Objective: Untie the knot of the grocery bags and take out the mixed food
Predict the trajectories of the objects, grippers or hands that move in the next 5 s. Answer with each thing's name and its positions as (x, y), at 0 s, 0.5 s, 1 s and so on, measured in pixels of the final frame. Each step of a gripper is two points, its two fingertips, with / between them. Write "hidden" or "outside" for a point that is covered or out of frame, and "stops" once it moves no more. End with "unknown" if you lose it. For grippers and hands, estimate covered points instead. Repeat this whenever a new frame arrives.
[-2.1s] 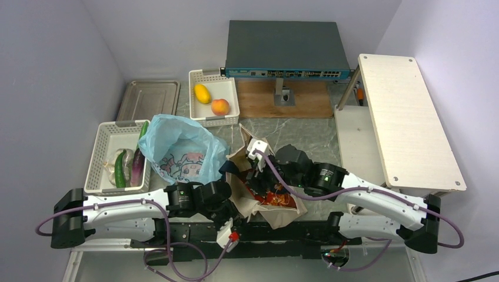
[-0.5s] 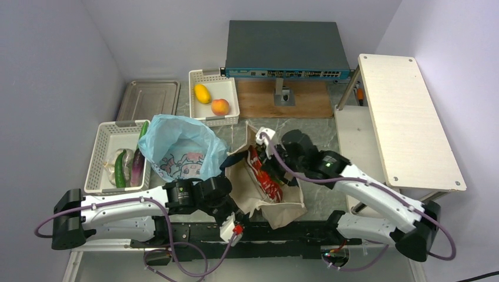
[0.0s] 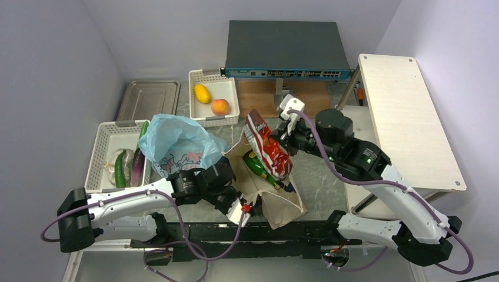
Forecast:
red Doritos chip bag: (269, 146) (305, 90) (393, 42) (445, 43) (408, 81) (404, 84) stops
beige tote bag with dark handles: (265, 180) (265, 180) (266, 180) (267, 180) (267, 180) (269, 177) (276, 174) (274, 163) (273, 162) (274, 168) (274, 169)
robot's left gripper: (245, 206)/(243, 209) (244, 202)/(242, 205) (242, 200)/(240, 202) (242, 195)/(241, 198) (242, 194)/(241, 196) (246, 187)/(245, 189) (251, 178)/(250, 180) (253, 180)/(253, 180) (290, 182)/(279, 193) (247, 135)/(245, 165) (257, 136)/(257, 137)
robot's right gripper: (270, 133)/(270, 133) (307, 68)/(307, 68) (401, 24)/(401, 24) (437, 42)/(437, 42) (389, 65)/(398, 60) (310, 77)/(336, 62) (276, 149)/(291, 133) (287, 140)/(287, 140) (274, 131)/(274, 131) (278, 145)/(278, 145) (273, 145)/(279, 127)

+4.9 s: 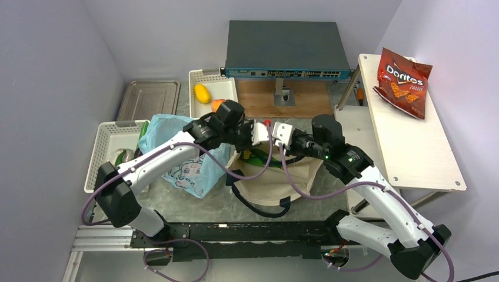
green glass bottle: (261, 159) (261, 158) (260, 157) (265, 157) hidden hidden (268, 150) (269, 148) (270, 144) (273, 126) (274, 118)
beige tote bag with dark handles: (274, 170) (273, 168) (272, 161) (272, 148) (270, 142) (268, 140) (266, 138) (267, 138) (270, 139) (272, 132) (274, 130)
robot's left gripper: (258, 140)/(258, 145) (260, 137)/(261, 138) (254, 127)/(255, 128) (255, 120)/(256, 120) (247, 118)/(248, 118) (247, 118)/(247, 118) (246, 116)/(246, 116) (245, 116)/(245, 117) (243, 116)/(244, 118) (232, 93)/(243, 112) (256, 103)/(254, 130)
robot's right gripper: (274, 142)/(275, 136) (275, 137)/(277, 129) (262, 167)/(262, 160) (260, 165)/(262, 152) (263, 165)/(266, 149) (259, 161)/(262, 143) (262, 156)/(262, 147) (271, 159)/(273, 146) (275, 152)/(277, 139) (280, 135)/(286, 122) (277, 128)/(285, 117)

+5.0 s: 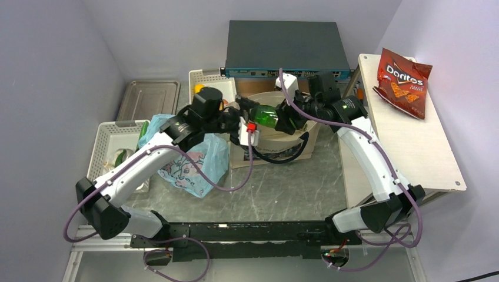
green glass bottle: (274, 118) (277, 116) (276, 109) (275, 100) (276, 112) (276, 129) (279, 140) (284, 145) (289, 150) hidden hidden
robot's left gripper: (259, 104)/(256, 131) (268, 102)/(266, 121) (256, 102)/(261, 121) (269, 108)/(271, 124) (269, 126)/(270, 136) (274, 144)/(273, 153) (277, 146)/(274, 155) (277, 148)/(274, 157) (261, 128)/(262, 145) (244, 112)/(250, 129) (240, 111)/(247, 130)
robot's right gripper: (276, 127)/(284, 117) (272, 125)/(279, 116) (274, 90)/(292, 74) (279, 115)/(285, 80) (285, 127)/(272, 102) (282, 143)/(264, 122) (281, 146)/(266, 128) (278, 144)/(266, 129) (288, 158)/(276, 142) (303, 179)/(289, 163) (324, 194)/(313, 178)

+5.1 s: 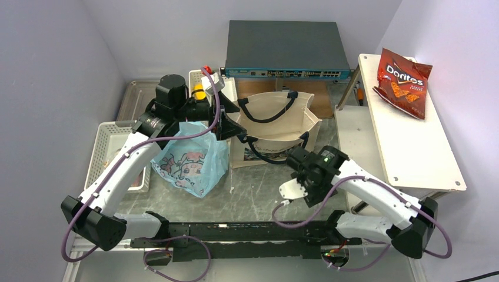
green glass bottle: hidden (328, 171) (343, 155) hidden hidden hidden (363, 137) stops
robot's left gripper: (240, 111)/(247, 130) (240, 113)/(247, 131) (238, 116)/(245, 135) (238, 117)/(244, 136) (237, 120)/(244, 139) (236, 121)/(243, 140) (237, 121)/(243, 140) (229, 123)/(238, 141) (154, 117)/(177, 122) (150, 138)/(172, 139) (215, 120)/(218, 130)
robot's right gripper: (328, 191)/(317, 175) (340, 173)/(334, 157) (351, 157)/(347, 142) (362, 150)/(357, 135) (366, 143)/(360, 129) (371, 143)/(365, 129) (367, 147)/(359, 127) (357, 152)/(349, 130) (328, 172)/(322, 147) (317, 182)/(311, 156) (306, 142)/(310, 124)

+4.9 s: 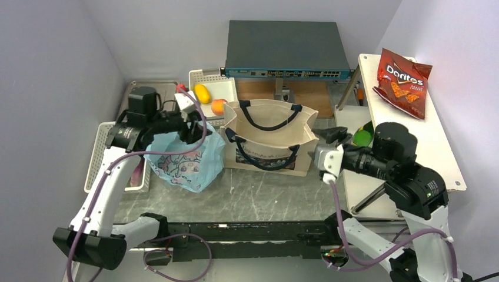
robot's left gripper: (207, 119)/(212, 131) (256, 111)/(254, 118) (259, 116)/(248, 126) (255, 118)/(255, 118) (256, 109)/(256, 109) (257, 101)/(257, 101) (249, 93)/(249, 93) (238, 105)/(238, 105) (256, 106)/(256, 116) (255, 123)/(244, 136) (252, 96)/(244, 115)
robot's right gripper: (307, 151)/(310, 130) (286, 112)/(295, 98) (289, 114)/(297, 101) (295, 119)/(301, 109) (300, 123)/(309, 99) (294, 116)/(304, 92) (291, 108)/(301, 88) (296, 112)/(296, 112) (297, 113)/(297, 113) (297, 119)/(297, 118) (297, 140)/(298, 123)

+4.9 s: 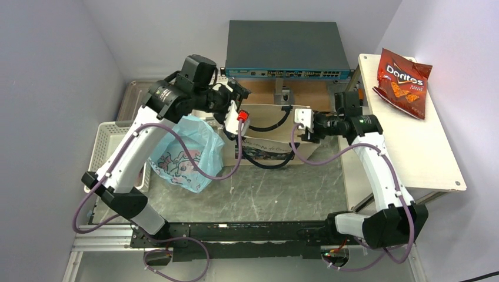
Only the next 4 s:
beige tote bag with dark handles: (270, 136) (270, 143) (270, 141) (269, 139) (268, 138) (263, 134) (258, 130) (261, 136) (262, 139)
robot's left gripper: (253, 94)/(244, 115) (255, 129)/(247, 137) (252, 121)/(245, 131) (260, 131)/(247, 140) (251, 135)/(251, 135) (253, 110)/(253, 111) (249, 99)/(249, 99) (249, 105)/(249, 105) (242, 99)/(242, 99)
robot's right gripper: (297, 136)/(298, 122) (296, 144)/(297, 124) (295, 140)/(298, 118) (294, 139)/(298, 116) (295, 139)/(298, 116) (297, 128)/(305, 103) (288, 112)/(297, 87) (284, 108)/(291, 83) (287, 116)/(287, 115)

